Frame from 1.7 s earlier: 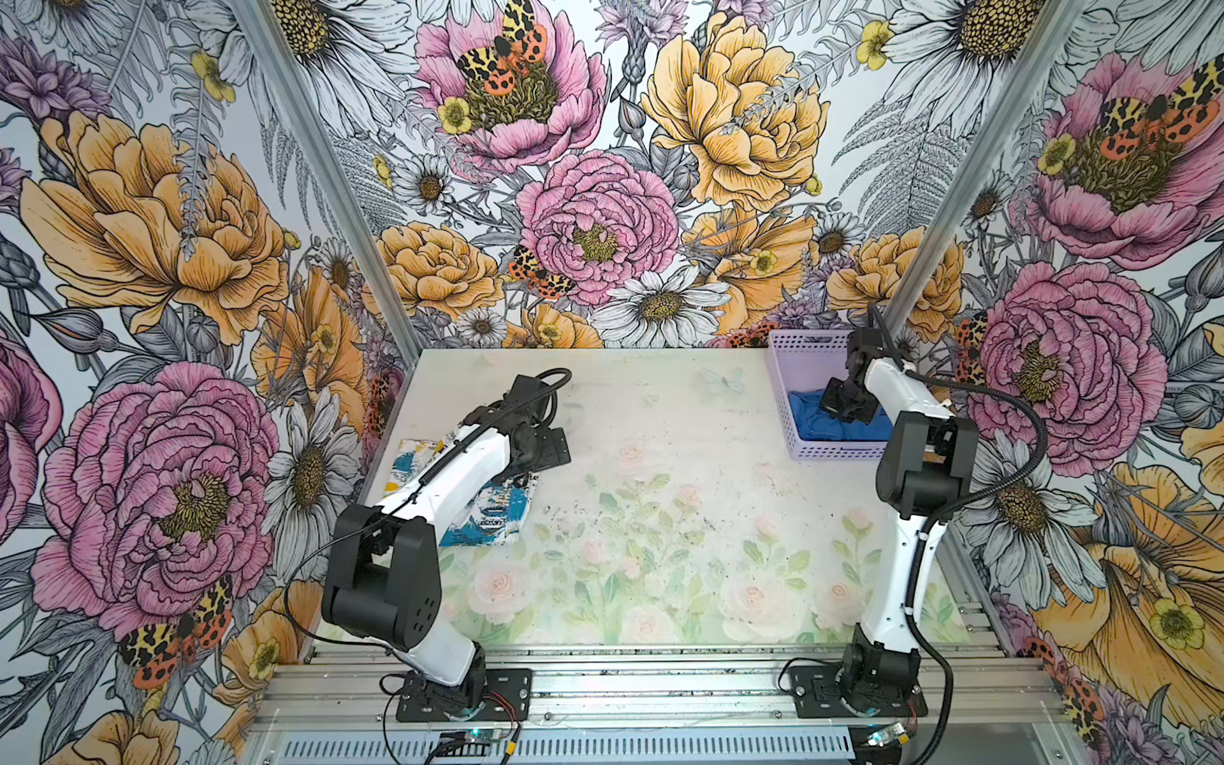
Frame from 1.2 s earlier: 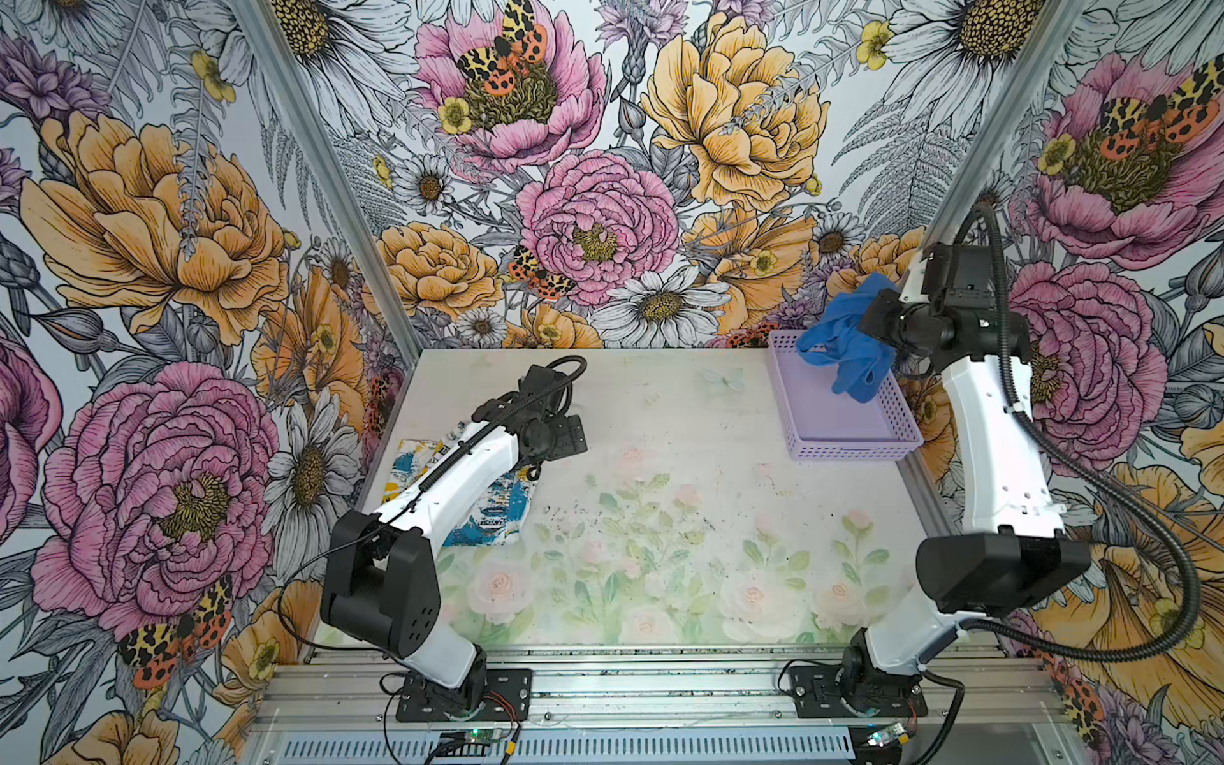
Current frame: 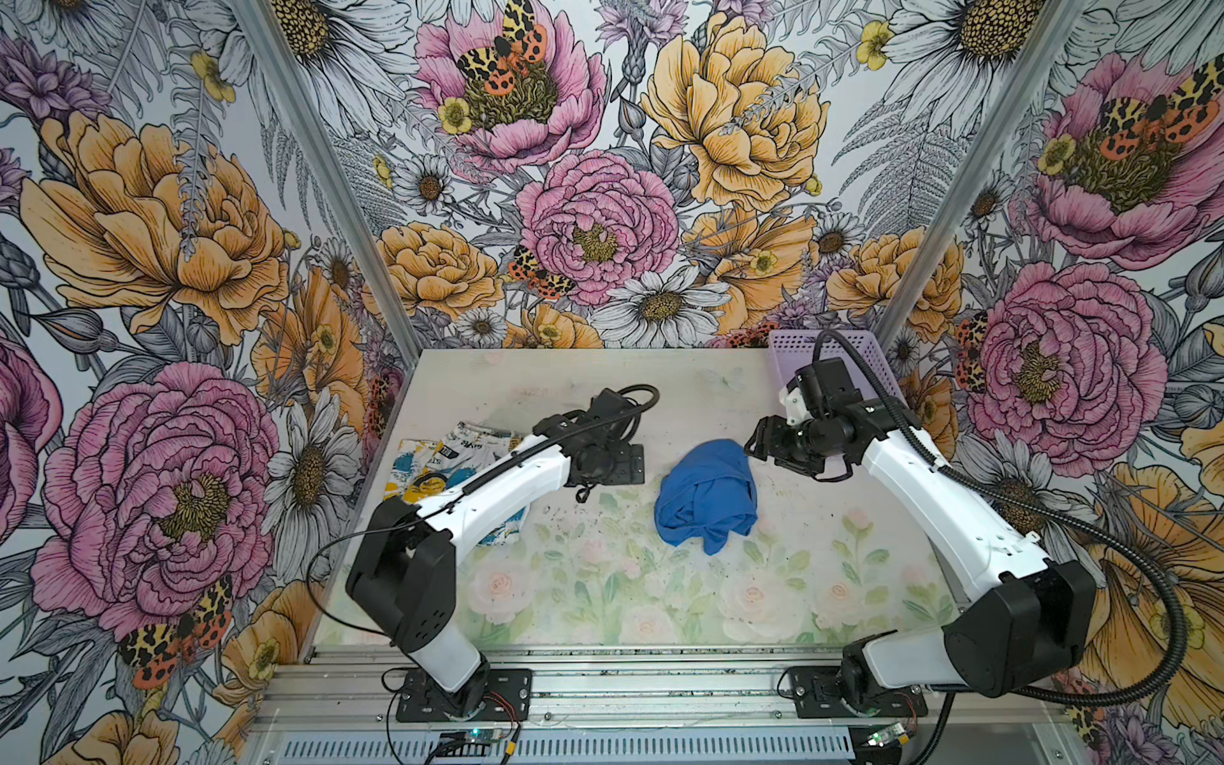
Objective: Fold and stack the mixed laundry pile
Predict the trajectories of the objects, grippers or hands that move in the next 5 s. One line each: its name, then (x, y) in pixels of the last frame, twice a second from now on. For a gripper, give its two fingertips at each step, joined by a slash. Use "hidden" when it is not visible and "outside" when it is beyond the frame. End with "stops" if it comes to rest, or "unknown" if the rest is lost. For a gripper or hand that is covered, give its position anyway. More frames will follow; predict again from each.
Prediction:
blue sleeveless shirt: (706, 493) (702, 493) (699, 493) (687, 492) (668, 481) (653, 437) (635, 406) (620, 414) (623, 442) (633, 468) (630, 479)
robot's left gripper: (591, 473)/(639, 471) (651, 517)/(669, 519) (657, 474)/(658, 474) (640, 433)/(640, 433) (618, 421)/(618, 421) (578, 346)/(579, 346) (517, 301)/(518, 301) (462, 290)/(463, 290) (524, 302)/(525, 302) (582, 352)/(606, 355) (561, 388)/(608, 388)
robot's right gripper: (746, 450)/(775, 460) (758, 487)/(787, 496) (737, 503)/(765, 513) (703, 485)/(730, 490) (716, 474)/(716, 474) (743, 381)/(743, 381) (767, 317)/(767, 317) (760, 320)/(760, 320) (756, 328)/(756, 328) (729, 360)/(746, 364) (707, 427)/(732, 430)

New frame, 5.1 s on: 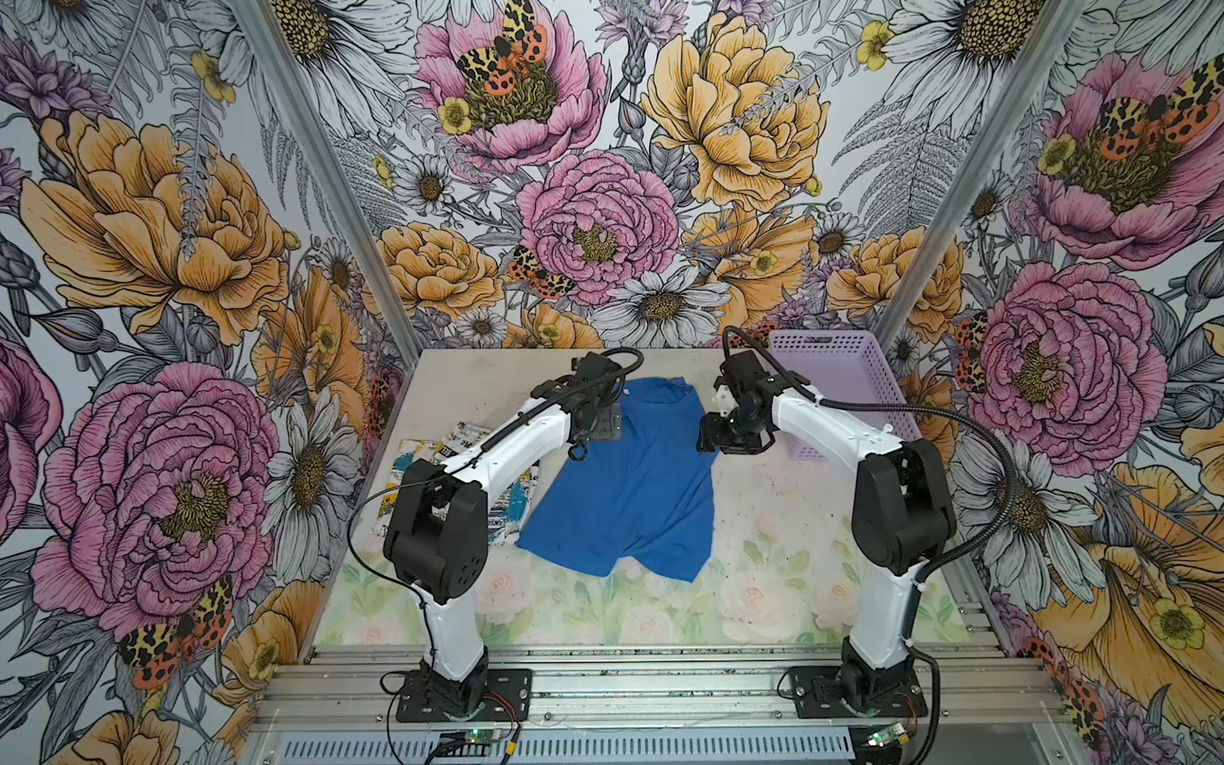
blue sleeveless shirt: (629, 482) (626, 480) (639, 480) (663, 484) (662, 484) (668, 498) stops
robot's left gripper: (565, 428)/(610, 426) (597, 498)/(623, 495) (598, 453)/(621, 455) (611, 443)/(648, 455) (630, 504)/(666, 512) (624, 544)/(649, 550) (581, 564)/(610, 566) (557, 600)/(583, 593) (585, 591)/(588, 590) (597, 498)/(611, 494) (573, 515)/(596, 511)
robot's right gripper: (700, 447)/(724, 449) (674, 424)/(695, 423) (714, 486)/(734, 485) (718, 515)/(742, 517) (744, 487)/(767, 488) (753, 508)/(774, 509) (756, 537)/(779, 537) (735, 533)/(758, 533) (734, 535)/(756, 534) (737, 506)/(759, 505) (735, 512)/(757, 512)

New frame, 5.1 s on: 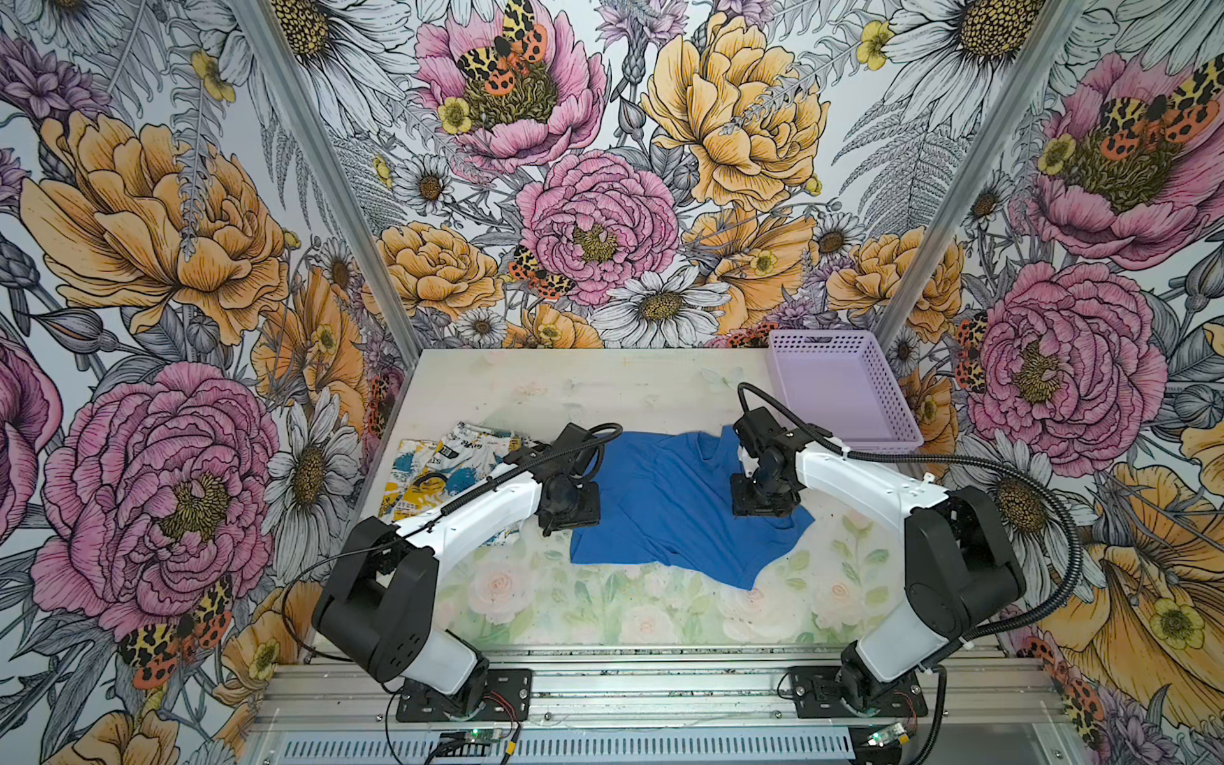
robot's left gripper: (575, 520)/(596, 517) (587, 520)/(604, 519) (585, 534)/(600, 534) (591, 532)/(594, 532) (580, 525)/(580, 525) (554, 534)/(555, 534) (547, 531)/(548, 531) (544, 531)/(544, 531) (542, 534)/(543, 534) (537, 536)/(538, 536) (545, 522)/(546, 522)
robot's right gripper: (734, 512)/(756, 511) (734, 514)/(756, 514) (735, 513)/(757, 514) (736, 513)/(757, 514) (760, 506)/(782, 509) (787, 511)/(808, 517) (782, 509)/(792, 511) (791, 517)/(791, 517) (781, 520)/(799, 524) (808, 525)/(809, 525) (820, 499)/(820, 499)

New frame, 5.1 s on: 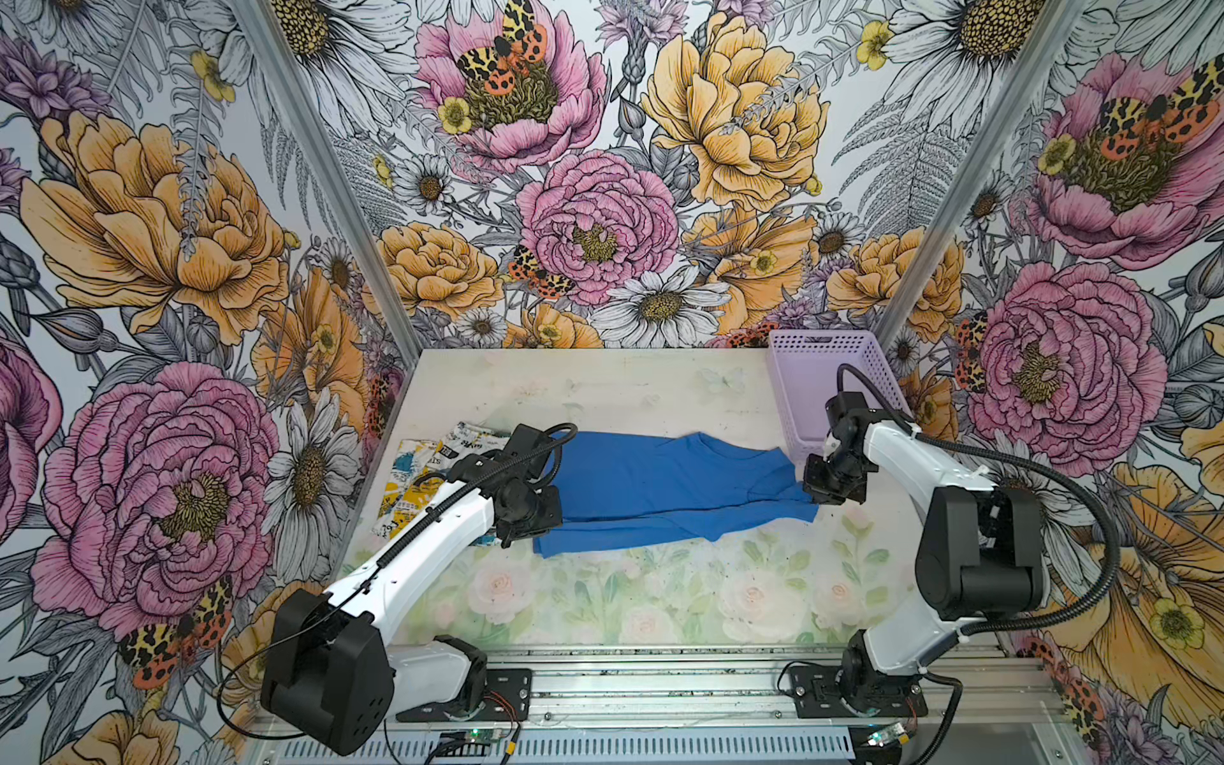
blue sleeveless shirt: (665, 492) (662, 492) (664, 486) (668, 476) (672, 467) (693, 446) (677, 436) (688, 374) (669, 443) (672, 493) (677, 506)
robot's left gripper: (547, 526)/(548, 525) (550, 523)/(551, 523) (550, 525)/(550, 525) (550, 525)/(550, 525) (549, 481)/(550, 481) (511, 394)/(511, 394) (524, 330)/(524, 330) (535, 310)/(536, 310) (543, 478)/(544, 478) (552, 544)/(553, 544) (548, 572)/(549, 571)
robot's right gripper: (816, 500)/(818, 501) (798, 502)/(818, 507) (802, 524)/(821, 530) (794, 519)/(800, 521) (816, 467)/(816, 468) (880, 392)/(880, 392) (865, 342)/(865, 342) (849, 314)/(850, 314) (805, 491)/(805, 492) (813, 527)/(814, 528) (840, 556)/(840, 556)

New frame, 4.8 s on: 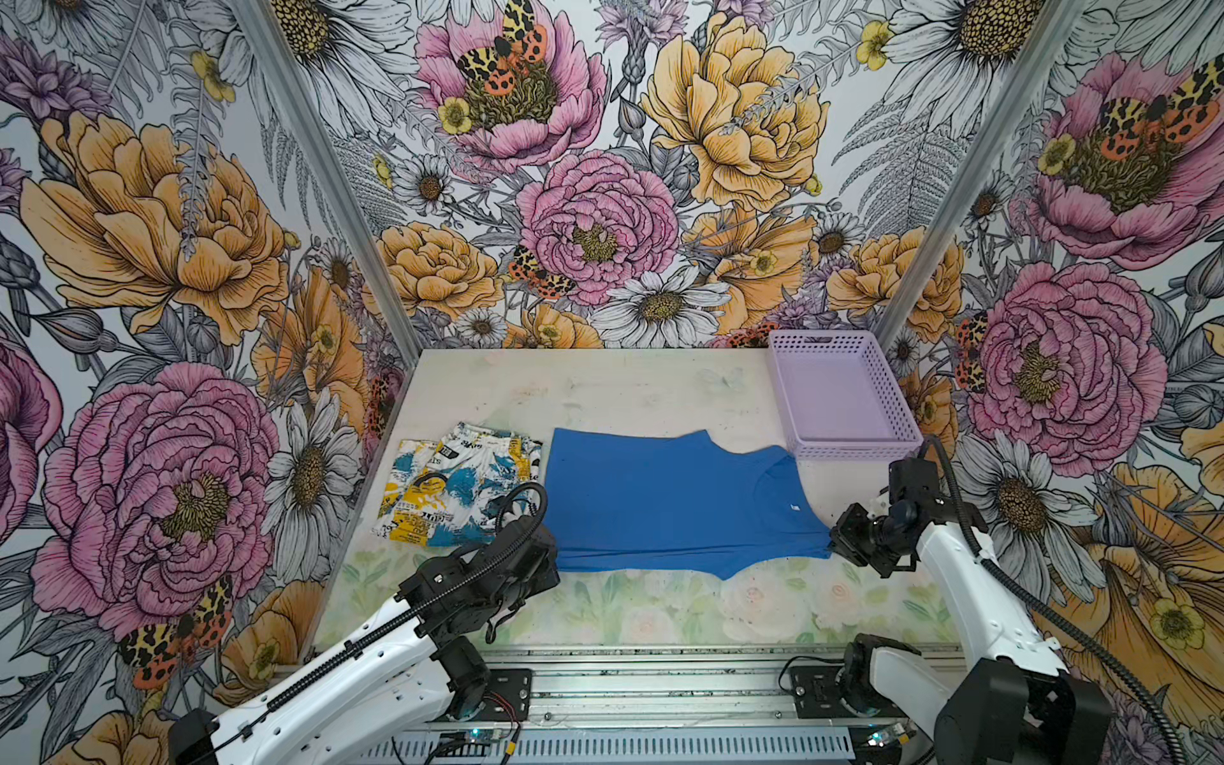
robot's left gripper: (546, 563)/(547, 563) (550, 581)/(550, 581) (548, 576)/(550, 575) (542, 582)/(556, 578) (544, 599)/(558, 594) (549, 601)/(562, 596) (555, 601)/(556, 601) (561, 595)/(561, 595) (560, 605)/(560, 605) (560, 595)/(560, 595) (562, 594)/(562, 594)
robot's right gripper: (833, 547)/(833, 547) (839, 558)/(839, 559) (834, 550)/(834, 550) (835, 547)/(835, 547) (835, 546)/(835, 546) (835, 545)/(835, 546) (835, 545)/(835, 546) (837, 547)/(837, 548) (837, 545)/(837, 545) (817, 522)/(834, 534) (740, 576)/(755, 583)

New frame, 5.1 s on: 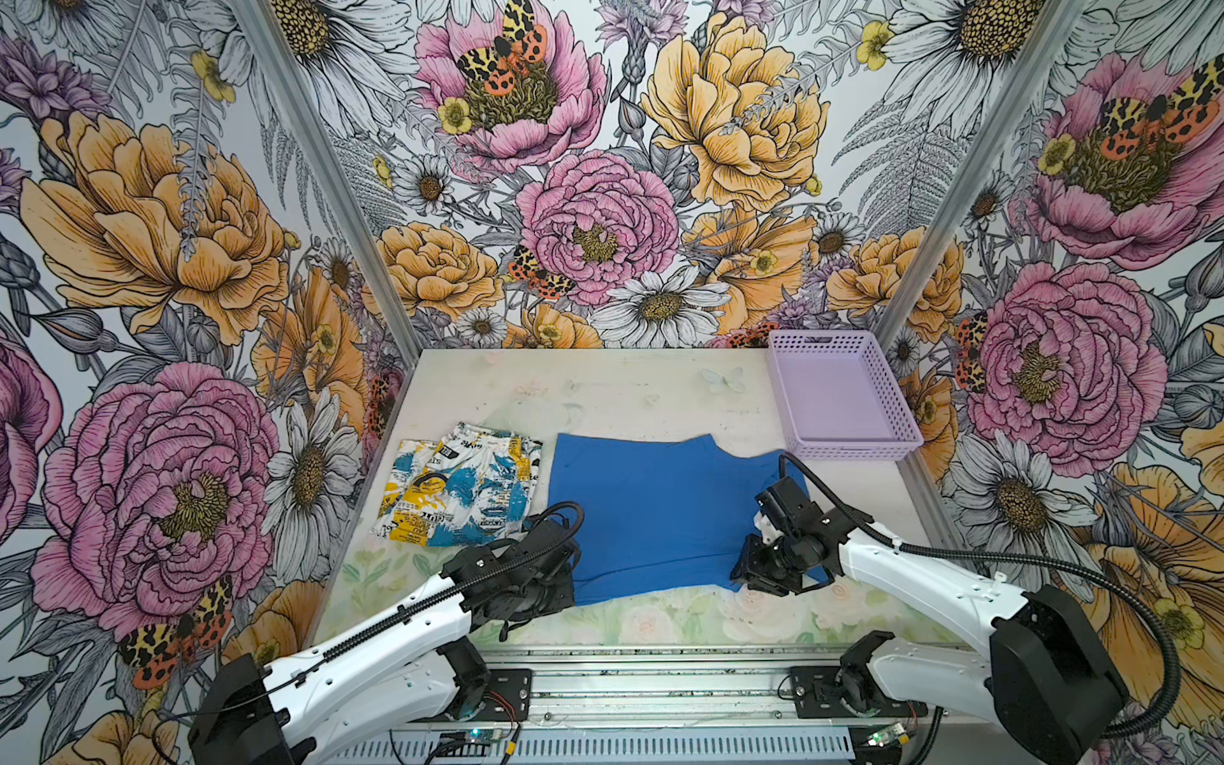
robot's left gripper: (562, 595)/(562, 595) (562, 595)/(562, 594) (558, 599)/(566, 596) (557, 606)/(565, 604) (559, 611)/(561, 610) (564, 617)/(572, 615) (556, 625)/(566, 622) (552, 628)/(564, 625) stops

